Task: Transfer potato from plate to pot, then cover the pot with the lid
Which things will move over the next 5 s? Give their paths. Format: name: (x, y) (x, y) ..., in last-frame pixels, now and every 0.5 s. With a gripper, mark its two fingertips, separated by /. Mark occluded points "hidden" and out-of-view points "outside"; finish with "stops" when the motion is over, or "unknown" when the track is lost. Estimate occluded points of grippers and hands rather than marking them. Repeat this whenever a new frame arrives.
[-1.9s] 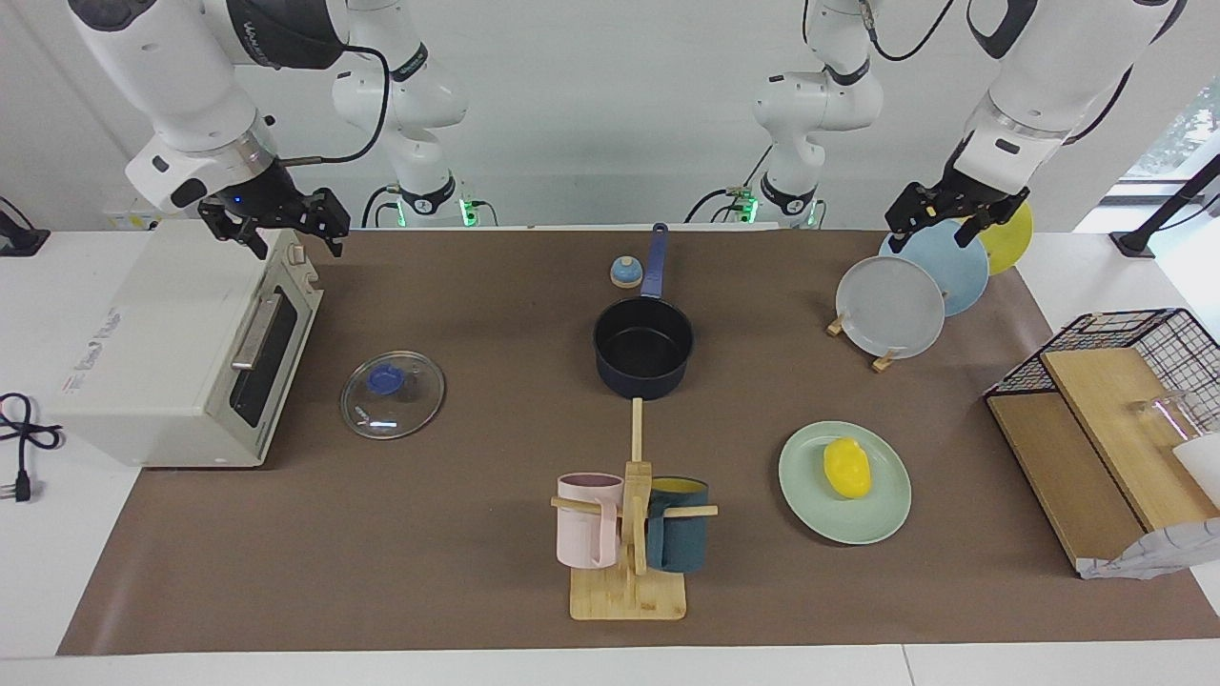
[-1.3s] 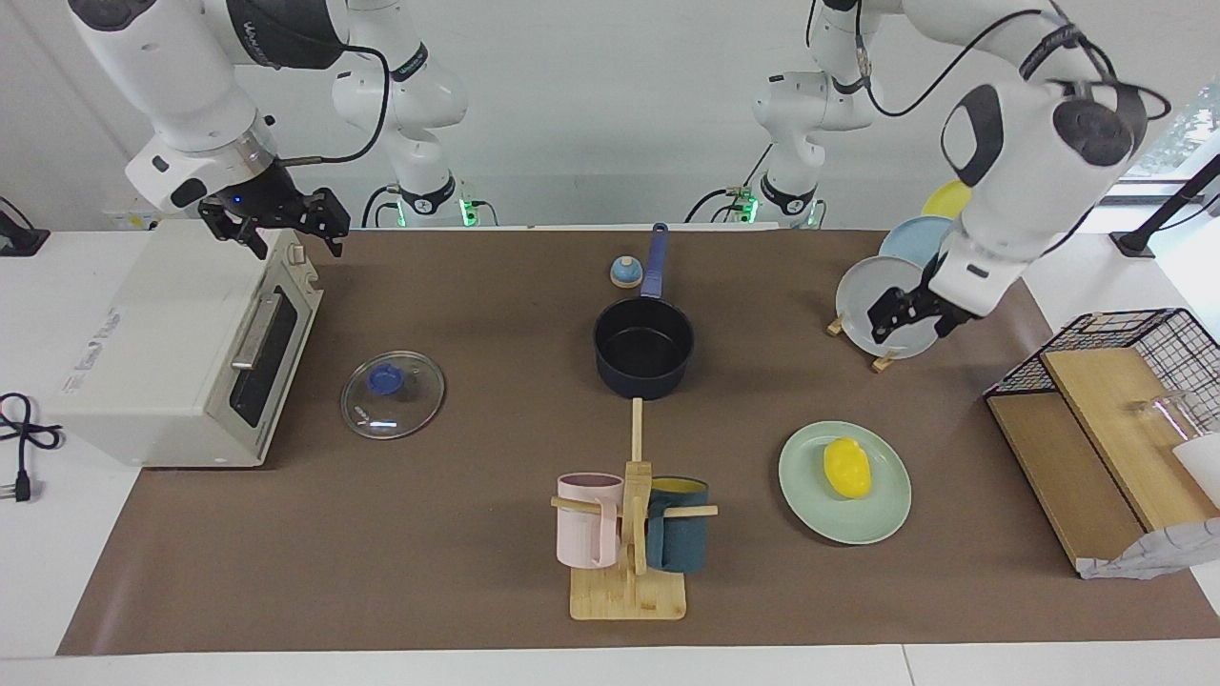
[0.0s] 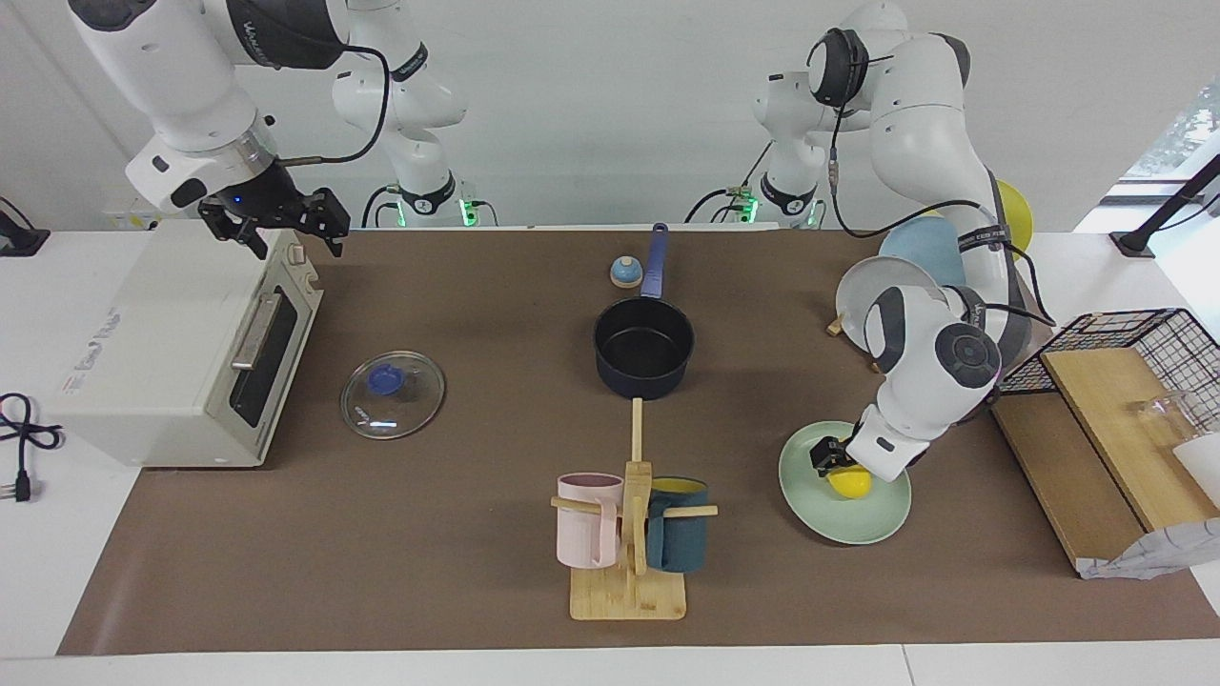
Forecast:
yellow potato: (848, 471) (861, 430) (760, 335) (667, 335) (652, 342) (644, 345) stops
glass lid with blue knob: (393, 394) (393, 394) (393, 394) (393, 394) (393, 394) (393, 394) (393, 394) (393, 394) (398, 392) (439, 376) (540, 346)
robot's left gripper: (827, 474)/(872, 472) (838, 438)/(875, 434) (695, 330)/(732, 324) (645, 342)/(678, 339) (631, 345)/(664, 343) (623, 349)/(655, 347) (622, 351)/(656, 349) (635, 337)/(686, 332) (823, 275)/(883, 270) (884, 262)/(944, 260) (920, 257)/(985, 253)
robot's right gripper: (267, 254)/(335, 252) (267, 254)/(335, 252) (266, 256)/(335, 254) (297, 322)/(362, 319) (347, 375)/(403, 368) (352, 379)/(406, 370) (356, 383)/(409, 374) (357, 382)/(410, 373) (369, 385)/(405, 379) (425, 358)/(466, 350) (570, 314)/(609, 310)

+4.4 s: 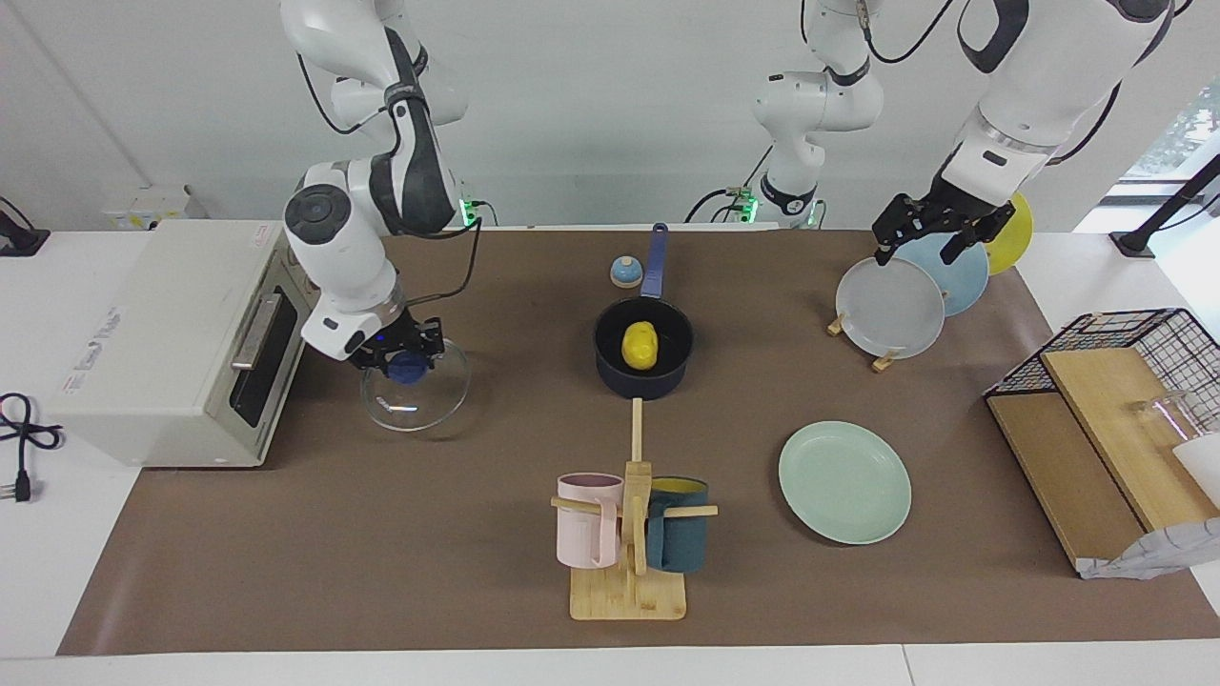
glass lid with blue knob: (414, 385) (505, 354) (628, 324) (642, 328) stops
robot's left gripper: (885, 261)/(946, 259) (902, 262)/(964, 258) (910, 247)/(974, 244) stops
robot's right gripper: (389, 374)/(427, 366) (538, 321)/(578, 317) (608, 309)/(646, 306) (629, 314)/(664, 311) (627, 315)/(662, 311) (625, 316)/(660, 314) (626, 319)/(662, 316) (626, 323)/(662, 320) (612, 325)/(664, 321) (564, 296)/(623, 297) (433, 263)/(500, 264)

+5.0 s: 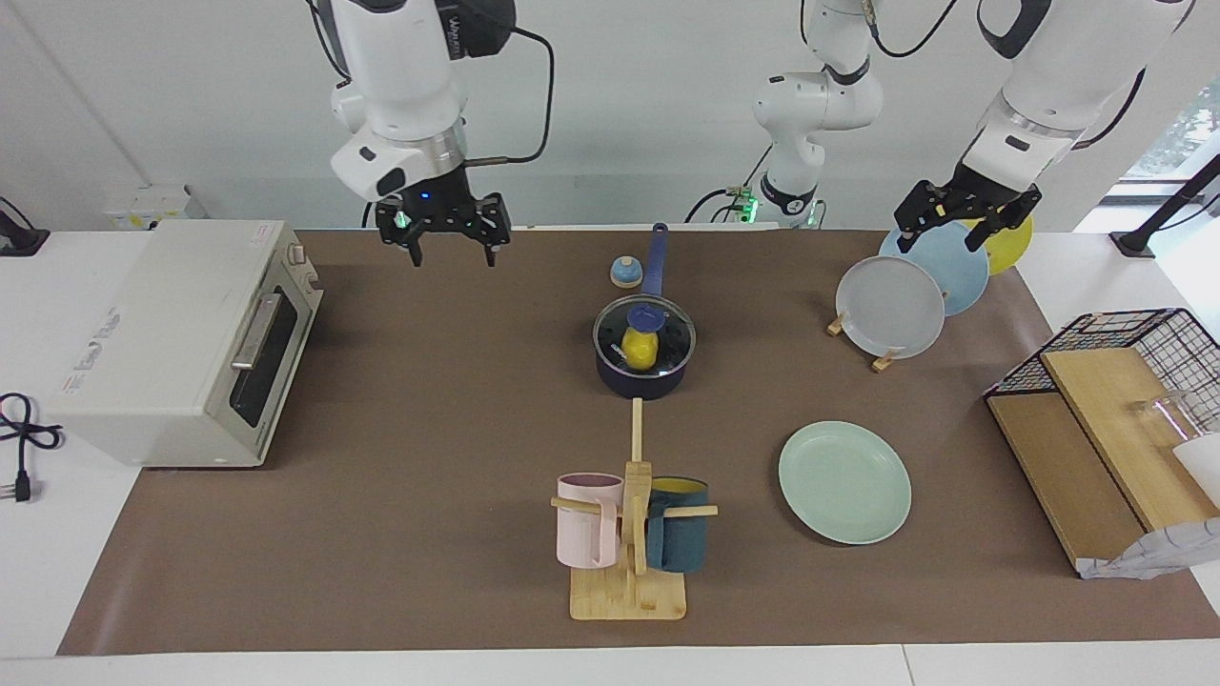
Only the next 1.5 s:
robot's right gripper: (425, 262)/(492, 263) (300, 247)/(370, 249) (280, 248)/(351, 249) (263, 248)/(333, 250)

